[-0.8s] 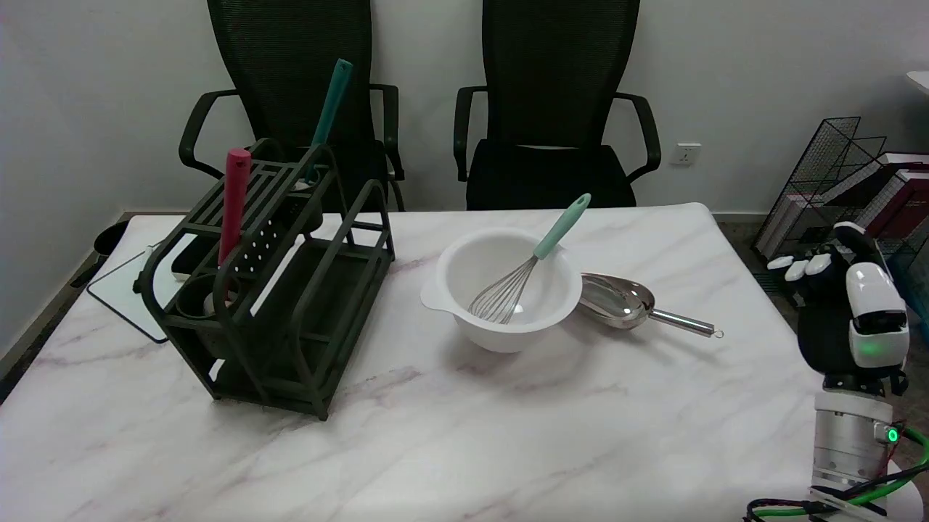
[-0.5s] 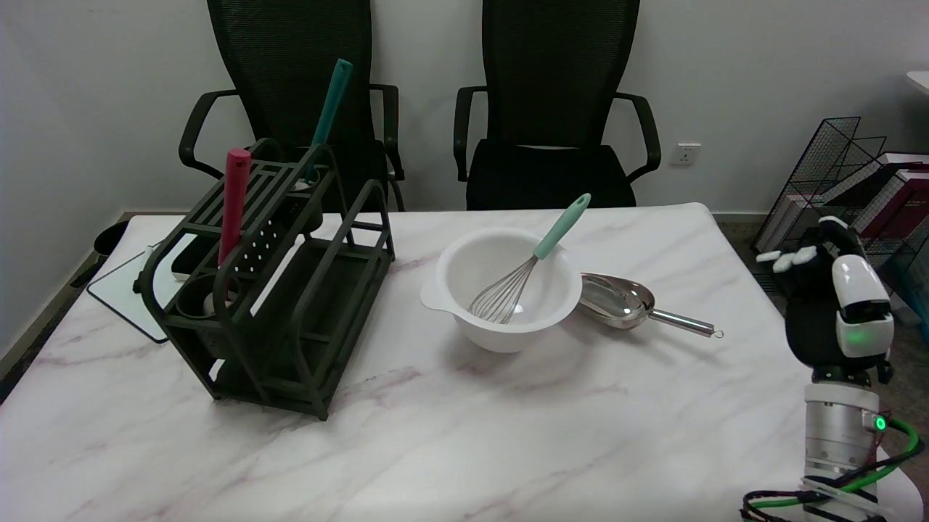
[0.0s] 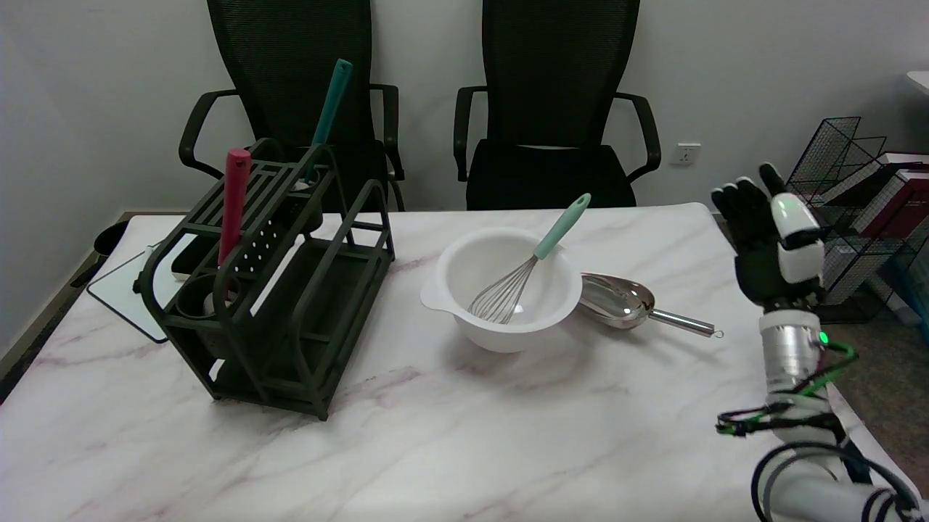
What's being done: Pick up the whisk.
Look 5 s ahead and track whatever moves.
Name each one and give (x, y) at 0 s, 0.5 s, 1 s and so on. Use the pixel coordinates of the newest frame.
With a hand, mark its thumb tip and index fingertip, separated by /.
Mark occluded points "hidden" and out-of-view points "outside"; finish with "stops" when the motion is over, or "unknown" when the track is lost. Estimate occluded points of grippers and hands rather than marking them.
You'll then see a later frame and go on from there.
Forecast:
right robot hand: (765, 167)/(742, 180) (708, 160)/(682, 170) (650, 154)/(622, 160) (622, 159)/(594, 165) (602, 168)/(575, 173) (582, 175)/(557, 180) (574, 175)/(549, 178) (569, 174)/(544, 174) (567, 174)/(545, 168) (568, 173)/(547, 165) (575, 169)/(556, 173)

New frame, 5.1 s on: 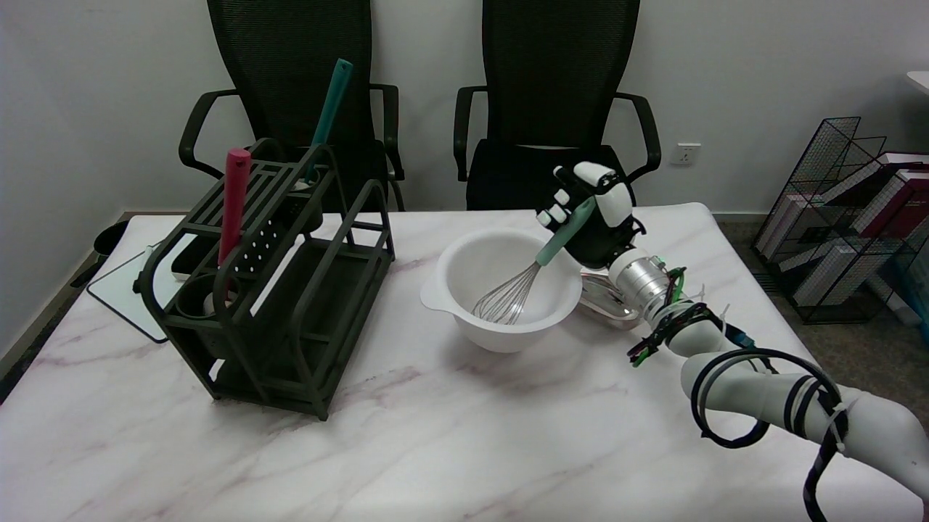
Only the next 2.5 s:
whisk with mint green handle: (533, 267) (531, 267) (531, 265) (558, 236) (584, 206) (605, 183)
right robot hand: (576, 168)/(557, 174) (602, 149)/(589, 199) (560, 173)/(584, 212) (610, 139)/(624, 187) (659, 105)/(665, 163) (698, 78)/(698, 144)

